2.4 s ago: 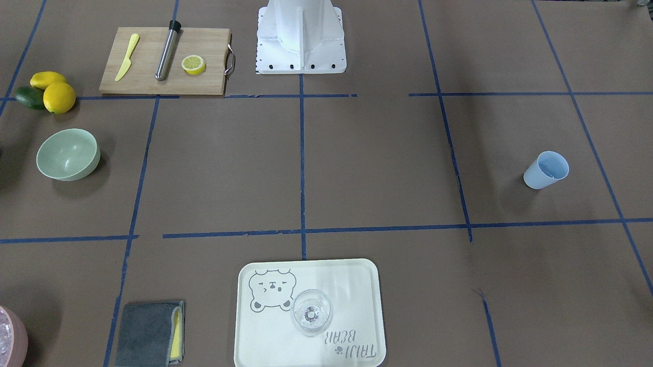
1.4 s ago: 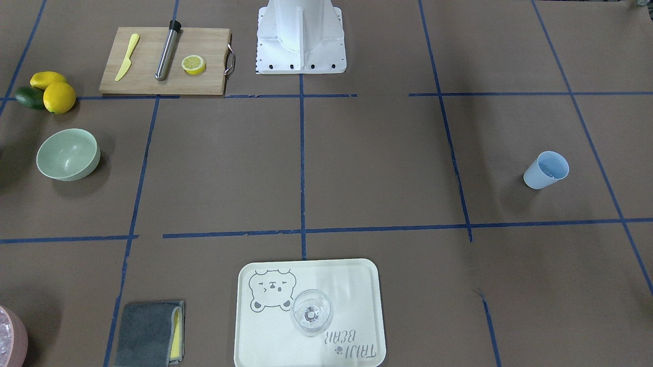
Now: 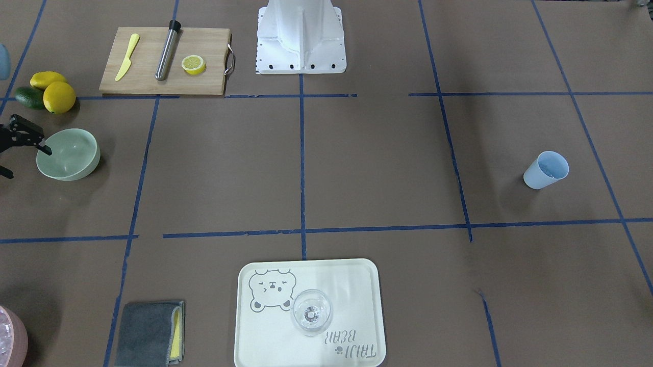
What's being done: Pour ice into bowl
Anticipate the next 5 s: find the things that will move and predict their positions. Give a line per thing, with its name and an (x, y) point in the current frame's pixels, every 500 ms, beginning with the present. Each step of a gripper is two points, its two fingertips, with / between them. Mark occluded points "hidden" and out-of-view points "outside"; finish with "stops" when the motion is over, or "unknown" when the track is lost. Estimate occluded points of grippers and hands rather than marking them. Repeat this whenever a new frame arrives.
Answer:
green bowl: (68, 155) (68, 155) (118, 155) (174, 155) (248, 155) (348, 154) (378, 155) (384, 157) stops
robot's right gripper: (49, 155)/(13, 176) (58, 161)/(26, 180) (60, 170)/(56, 172) (109, 177)/(107, 178) (229, 169)/(228, 169) (327, 161)/(326, 161) (361, 163)/(359, 163) (371, 166)/(345, 169) (311, 180)/(267, 188) (86, 215)/(31, 238) outside

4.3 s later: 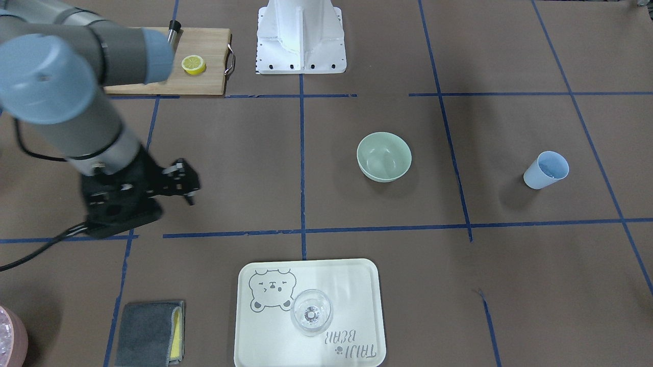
robot's left gripper: outside outside outside/(632, 120) (585, 144)/(549, 134) (558, 140)/(526, 138) (558, 147)/(528, 148) (553, 160)/(522, 161) (551, 167)/(519, 165) (562, 172)/(531, 172) (561, 180)/(529, 180) (558, 182)/(528, 182)
robot's right gripper: (193, 201)/(143, 218) outside outside outside outside stops

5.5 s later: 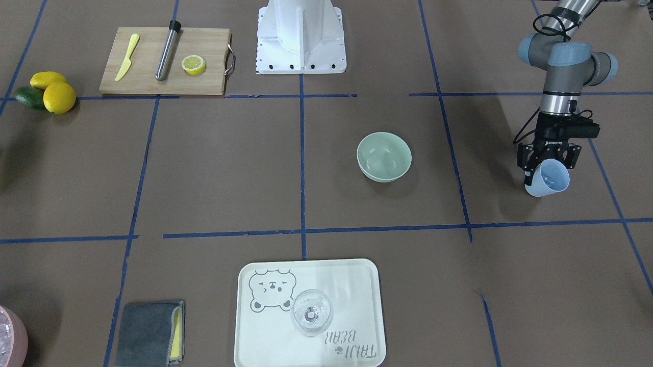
light blue cup: (548, 178) (531, 178) (516, 179) (500, 179) (482, 178) (461, 173) (440, 169) (428, 164) (417, 160) (411, 157) (412, 155)
robot's left gripper: (554, 186)/(529, 185) (539, 188)/(513, 185) (512, 189)/(482, 181) (494, 191)/(464, 182) (506, 193)/(475, 186) (490, 187)/(462, 184) (456, 178)/(435, 178) (432, 175)/(418, 177) (422, 166)/(416, 171) (417, 163)/(418, 169) (418, 161)/(423, 167)

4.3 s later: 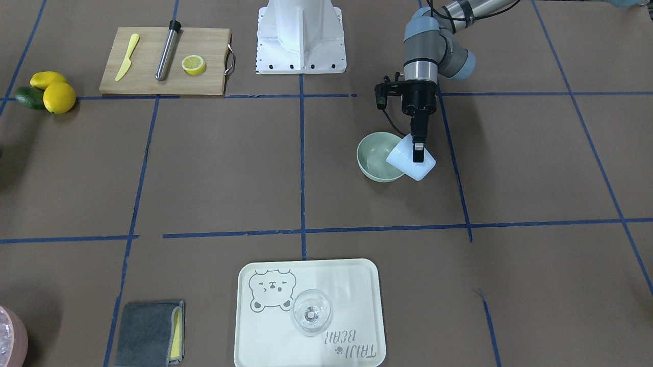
light blue cup: (411, 158) (412, 156) (412, 153) (412, 151) (411, 148) (409, 143) (406, 137) (402, 131) (398, 126) (419, 139) (469, 150)
robot's left gripper: (418, 163)/(417, 169) (417, 162)/(421, 168) (416, 157)/(424, 164) (412, 152)/(423, 159) (411, 150)/(422, 157) (411, 146)/(420, 155) (412, 140)/(416, 151) (413, 141)/(396, 146) (411, 139)/(381, 134) (424, 151)/(395, 143) (509, 172)/(479, 166)

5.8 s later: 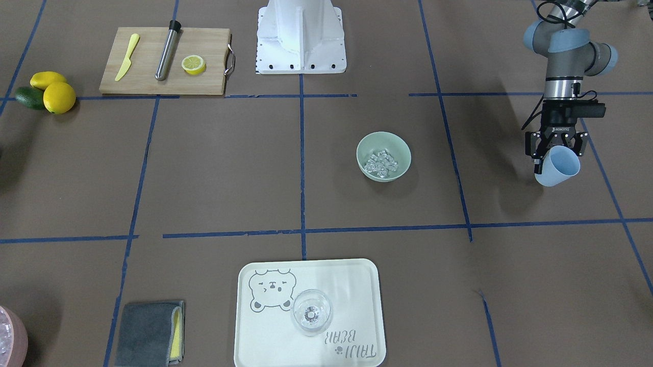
light blue cup: (558, 166) (551, 165) (549, 166) stops
robot's left gripper: (564, 174)/(539, 175) (559, 174)/(534, 174) (551, 173)/(527, 172) (555, 169)/(521, 167) (571, 169)/(534, 165) (623, 170)/(579, 163) outside/(644, 154) outside outside stops
robot's right gripper: outside outside outside outside outside outside outside outside outside (122, 128)/(81, 152) (264, 116)/(228, 138)

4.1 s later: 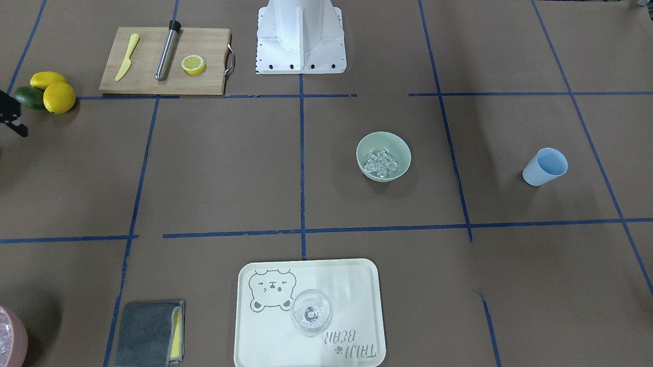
green bowl: (384, 157) (384, 157) (384, 157) (384, 157) (384, 157) (385, 157) (392, 152) (348, 148) (246, 150) (146, 155) (81, 161)
ice cubes: (381, 163) (381, 163) (381, 163) (381, 163) (381, 163) (382, 163) (389, 158) (348, 154) (251, 156) (155, 161) (91, 166)
robot's right gripper: (23, 135)/outside (167, 124)/(129, 148) (297, 117)/(261, 136) (365, 136)/(329, 147) (374, 152)/(341, 160) (366, 159)/(353, 161) (366, 157)/(365, 157) (341, 162)/(340, 162) (215, 157)/(213, 158) (96, 169)/(94, 170) (44, 169)/(43, 169)

